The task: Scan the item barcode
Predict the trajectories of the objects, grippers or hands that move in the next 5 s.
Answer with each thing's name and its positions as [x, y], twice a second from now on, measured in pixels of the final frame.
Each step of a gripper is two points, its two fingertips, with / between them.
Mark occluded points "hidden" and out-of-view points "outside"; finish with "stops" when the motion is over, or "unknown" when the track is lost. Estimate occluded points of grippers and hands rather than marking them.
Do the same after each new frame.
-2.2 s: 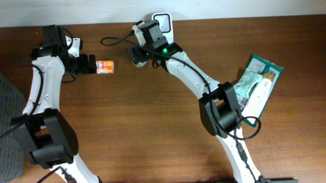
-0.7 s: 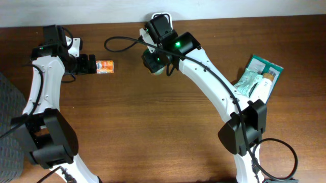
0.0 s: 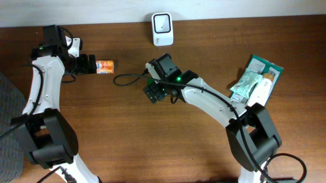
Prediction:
green-lidded jar: [155, 87] [155, 87] [155, 87] [155, 87] [155, 87] [157, 88] [161, 88] [158, 93] [157, 96] [157, 96] [158, 93]
robot's right gripper: [148, 93]/[165, 79] [149, 88]/[168, 73] [149, 88]/[168, 73] [152, 72]/[175, 59] [146, 75]/[167, 68] [145, 84]/[164, 82] [151, 90]/[162, 81] [157, 103]/[155, 86] [158, 80]/[179, 72] [154, 82]/[176, 78] [145, 93]/[165, 87]

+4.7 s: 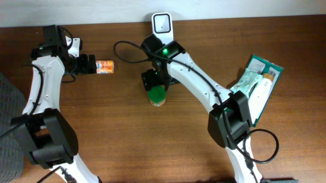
green-lidded jar: [157, 96] [159, 91] [163, 85] [169, 76] [169, 73] [169, 73] [169, 73] [169, 73] [169, 73] [169, 73] [167, 69]
robot's right gripper: [148, 88]/[170, 82] [150, 96]/[164, 92] [158, 78]/[170, 76] [163, 74]/[174, 72] [162, 71]/[174, 69] stops

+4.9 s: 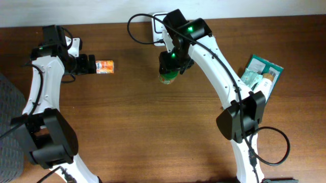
green-lidded jar: [169, 73] [161, 51] hidden [150, 60] [155, 49] hidden [163, 13] [163, 13] [174, 35] [204, 57] [236, 68]
robot's right gripper: [163, 71]/[174, 69] [156, 50]/[166, 47] [158, 21]/[166, 11] [157, 48]/[162, 39] [162, 41]/[165, 41] [155, 37]/[162, 30] [163, 18]/[164, 9] [163, 19]/[164, 10] [168, 34]/[174, 25] [214, 56]/[223, 54] [236, 65]/[246, 66]

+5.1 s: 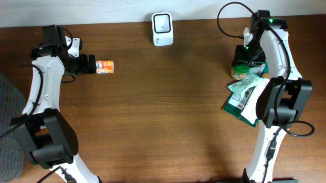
small orange packet: [104, 67] [104, 67] [104, 67] [104, 67] [104, 67] [104, 67] [104, 67] [104, 67] [106, 68] [113, 73] [153, 80]
robot's left gripper: [72, 70]/[96, 67] [72, 70]/[96, 67] [72, 70]/[96, 67] [72, 70]/[96, 67] [72, 70]/[96, 67] [72, 70]/[96, 67] [72, 69]/[96, 66] [40, 58]/[65, 51] [27, 70]/[51, 57] stops
robot's right gripper: [236, 65]/[246, 66] [228, 62]/[250, 64] [222, 39]/[248, 39] [151, 53]/[172, 46] [113, 59]/[131, 54] [114, 65]/[127, 62] [122, 59]/[135, 56] [100, 73]/[110, 62] [104, 67]/[112, 59] [118, 70]/[118, 70] [163, 77]/[173, 73]

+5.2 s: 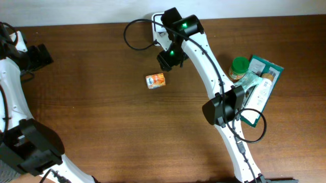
small orange packet: [155, 81] [155, 81] [155, 81] [155, 81] [155, 81] [155, 81] [155, 81] [155, 81] [156, 81] [157, 71] [159, 46]
robot's right gripper: [162, 69]/[173, 62] [163, 71]/[170, 61] [164, 72]/[171, 62] [170, 57]/[177, 46] [170, 57]/[177, 46] [170, 57]/[177, 46] [170, 57]/[177, 46] [158, 72]/[163, 61] [155, 79]/[158, 70] [158, 79]/[158, 79] [163, 49]/[163, 49]

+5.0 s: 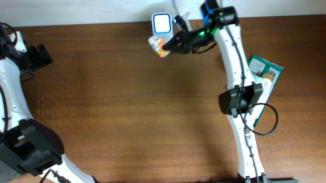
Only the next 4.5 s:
small orange packet: [159, 46] hidden hidden hidden [160, 23] [223, 62] [227, 76] [222, 83] stops
robot's right gripper: [163, 49]/[163, 49] [171, 50]/[171, 50] [168, 15]/[169, 15] [165, 17]/[165, 17] [169, 30]/[170, 30] [226, 61]/[226, 61] [249, 83]/[254, 84] [225, 64]/[236, 66] [180, 68]/[191, 66] [173, 68]/[184, 65]

